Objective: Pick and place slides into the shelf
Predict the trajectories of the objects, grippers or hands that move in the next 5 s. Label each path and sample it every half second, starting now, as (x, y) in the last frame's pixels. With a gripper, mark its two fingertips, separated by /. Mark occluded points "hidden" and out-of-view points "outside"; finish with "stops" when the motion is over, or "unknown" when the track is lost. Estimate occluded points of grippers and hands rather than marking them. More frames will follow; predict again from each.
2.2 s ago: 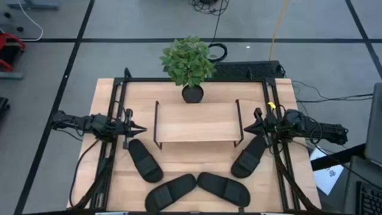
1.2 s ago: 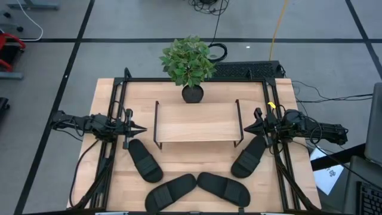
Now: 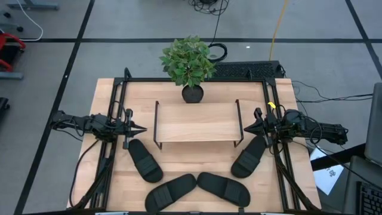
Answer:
robot's right gripper: (244, 130)/(244, 130) (244, 130)/(244, 130) (244, 130)/(244, 130) (244, 129)/(244, 129) (244, 129)/(244, 129) (249, 126)/(249, 125) (261, 117)/(260, 113) (262, 126)/(262, 125) (257, 146)/(257, 142) (255, 155)/(254, 149) (254, 156)/(254, 150)

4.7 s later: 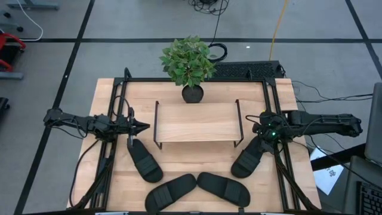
black slide sandal: (249, 157) (249, 157) (249, 157) (249, 156) (251, 153) (254, 159) (250, 167) (249, 153) (248, 133) (242, 109) (230, 100)
robot's right gripper: (254, 155)/(254, 149) (253, 158)/(253, 152) (251, 164)/(250, 158) (250, 164)/(250, 160) (252, 160)/(252, 160) (258, 168)/(258, 168) (259, 177)/(259, 177) (249, 146)/(249, 146) (258, 138)/(258, 138) (247, 122)/(247, 122) (235, 105)/(235, 105)

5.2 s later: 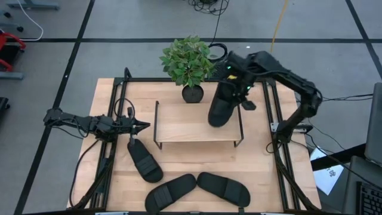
black slide sandal: (223, 101) (223, 115) (224, 117) (224, 119) (224, 118) (223, 116) stops
robot's right gripper: (228, 111)/(228, 111) (229, 123)/(229, 123) (229, 126)/(229, 126) (227, 122)/(227, 121) (228, 121)/(225, 116) (229, 118)/(226, 110) (229, 116)/(227, 107) (231, 111)/(229, 102) (226, 110)/(226, 109) (236, 103)/(236, 103) (243, 123)/(243, 123)

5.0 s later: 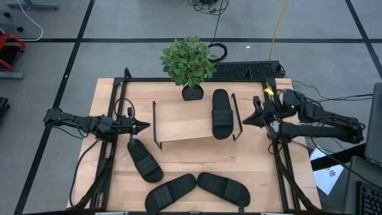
robot's left gripper: (150, 124)/(150, 125) (150, 124)/(150, 125) (150, 124)/(150, 125) (151, 126)/(151, 127) (138, 132)/(138, 133) (142, 142)/(142, 143) (140, 152)/(140, 152) (138, 154)/(140, 159) (140, 153)/(145, 164) (143, 154)/(148, 166) (146, 163)/(148, 175)
robot's right gripper: (243, 123)/(243, 123) (243, 135)/(243, 135) (246, 148)/(246, 148) (246, 149)/(246, 149) stops

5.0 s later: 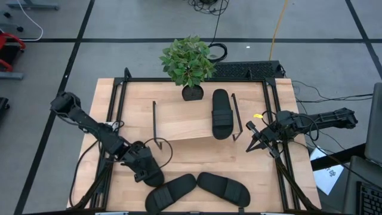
black slide sandal: (147, 165) (145, 164) (132, 145) (141, 142) (161, 141) (173, 129) (177, 120) (176, 125) (175, 122) (175, 120) (175, 119)
robot's left gripper: (146, 163)/(148, 175) (143, 167)/(143, 168) (134, 154)/(134, 154) (141, 154)/(141, 154) (161, 155)/(161, 155) (174, 126)/(174, 126) (171, 132)/(171, 132) (173, 132)/(173, 132) (174, 124)/(173, 125) (174, 115)/(173, 122) (172, 108)/(170, 122)

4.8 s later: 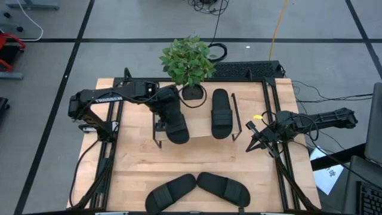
black slide sandal: (175, 119) (175, 119) (175, 119) (175, 119) (175, 119) (175, 119) (174, 118) (178, 121) (187, 120) (192, 119) (194, 118)
robot's left gripper: (173, 111)/(171, 123) (173, 112)/(172, 126) (175, 116)/(177, 129) (179, 120)/(182, 136) (173, 116)/(177, 132) (173, 114)/(176, 130) (176, 124)/(176, 126) (177, 122)/(177, 123) (187, 120)/(187, 120) (196, 120)/(196, 120) (194, 118)/(194, 118)

